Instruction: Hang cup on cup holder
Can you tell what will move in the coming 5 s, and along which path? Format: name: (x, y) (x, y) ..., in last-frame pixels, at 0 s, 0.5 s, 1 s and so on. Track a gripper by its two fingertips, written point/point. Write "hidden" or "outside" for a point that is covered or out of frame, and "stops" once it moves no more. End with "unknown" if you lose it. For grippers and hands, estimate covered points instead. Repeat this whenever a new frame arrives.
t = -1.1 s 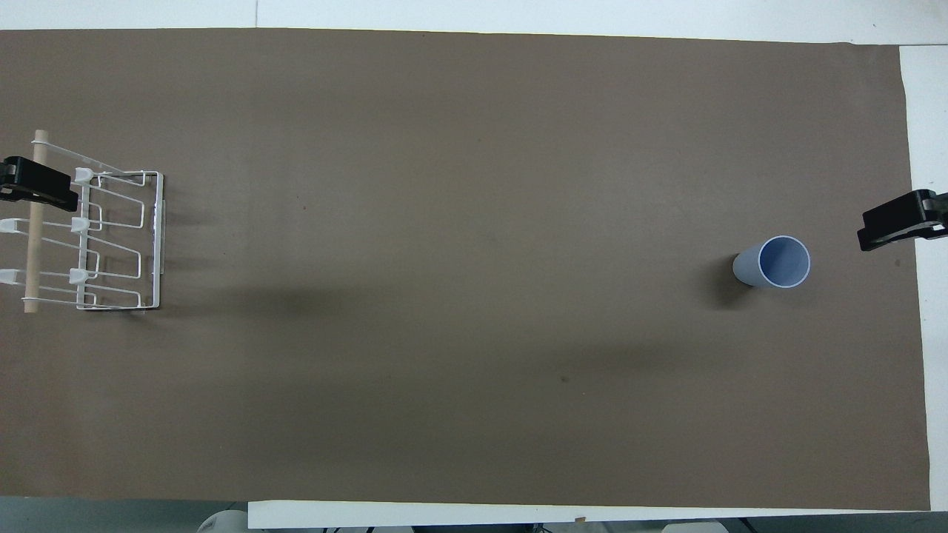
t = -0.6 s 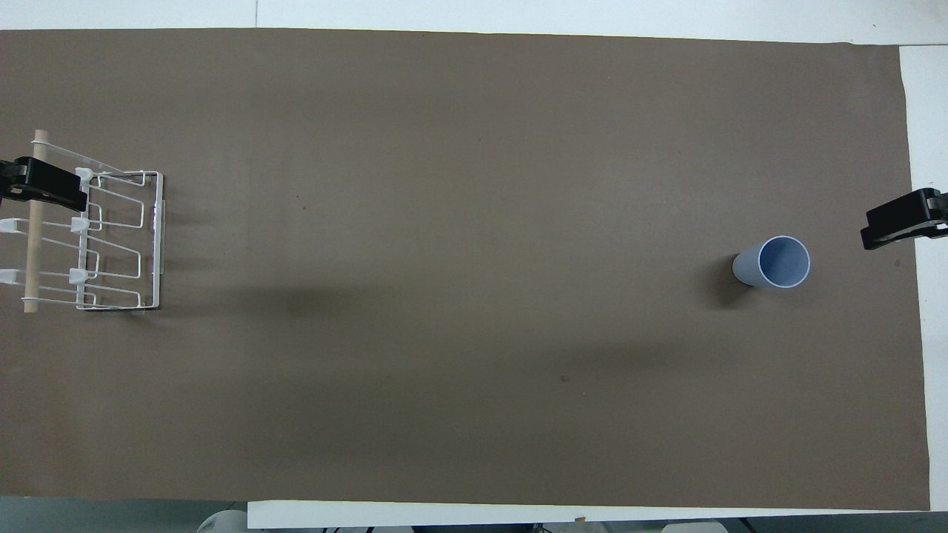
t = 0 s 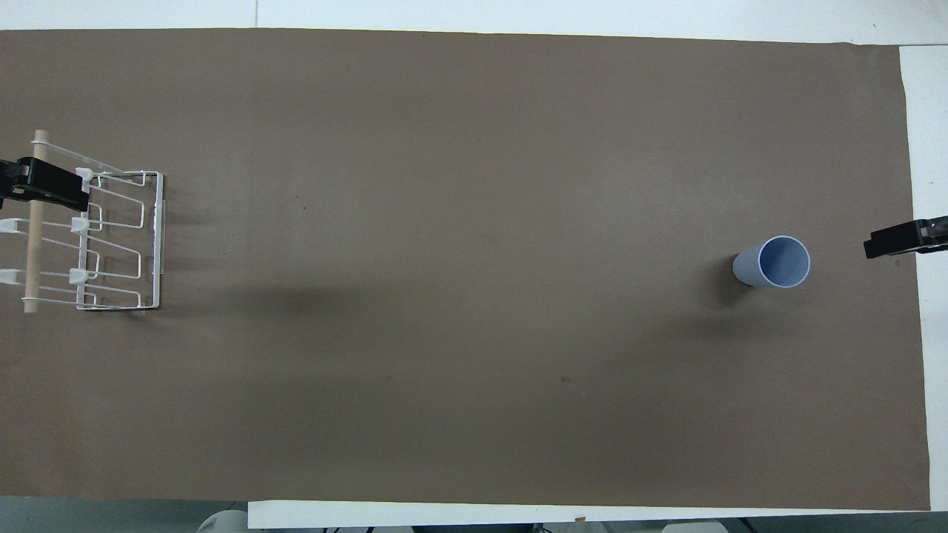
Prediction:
blue plastic cup: (772, 262) (772, 262) (772, 262) (770, 257) (696, 239) (523, 218) (395, 242) (390, 243) (395, 240) (368, 242) (299, 251)
robot's left gripper: (77, 202)/outside (77, 202)/outside (76, 206)/outside (49, 210)/outside (84, 203)/(11, 234) (209, 187)/(170, 250) (255, 183)/(253, 257) (314, 201)/(316, 268) (372, 209)/(374, 273) (385, 216)/(389, 266) (296, 223)/(295, 271)
robot's right gripper: (933, 242)/(864, 249) (857, 257)/(802, 265) (821, 254)/(777, 263) (791, 260)/(787, 261) (727, 221)/(725, 222) (545, 226)/(543, 225) (424, 253)/(422, 252) (421, 255)/(418, 254) (423, 254)/(420, 252) (429, 249)/(426, 247) (569, 200)/(530, 180)

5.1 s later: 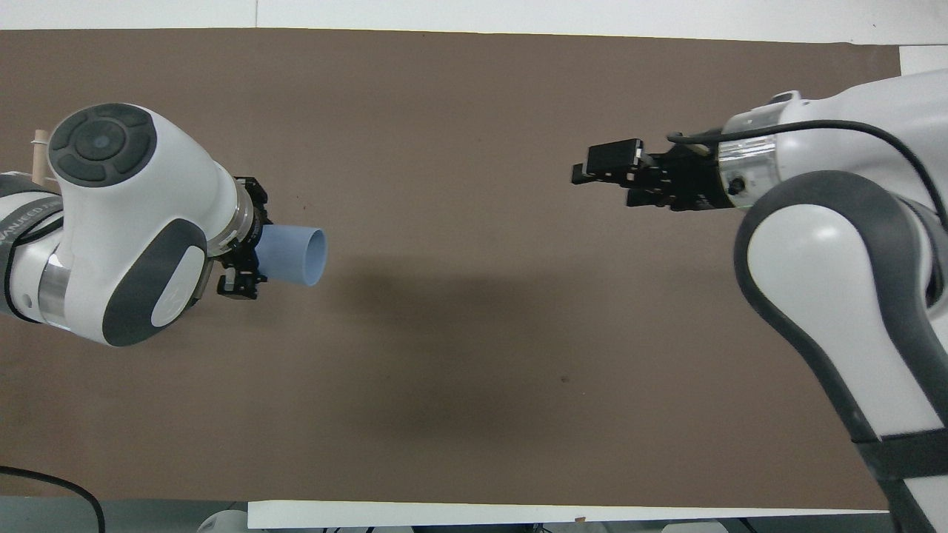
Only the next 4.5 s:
blue plastic cup: (284, 253) hidden (22, 155) (42, 156) (89, 176) hidden hidden (114, 185) stops
robot's left gripper: (264, 227)/(260, 275) (100, 194)/(81, 246) outside (30, 134)/(21, 187) (56, 139)/(47, 190) (28, 123)/(28, 189) outside (12, 171)/outside (55, 186)/outside (97, 224)/(10, 245)
robot's right gripper: (625, 197)/(578, 176) (886, 211)/(801, 204) (919, 233)/(828, 226) (919, 242)/(828, 236) (919, 242)/(829, 240) (929, 243)/(839, 241) outside/(896, 243) outside/(887, 243) stops

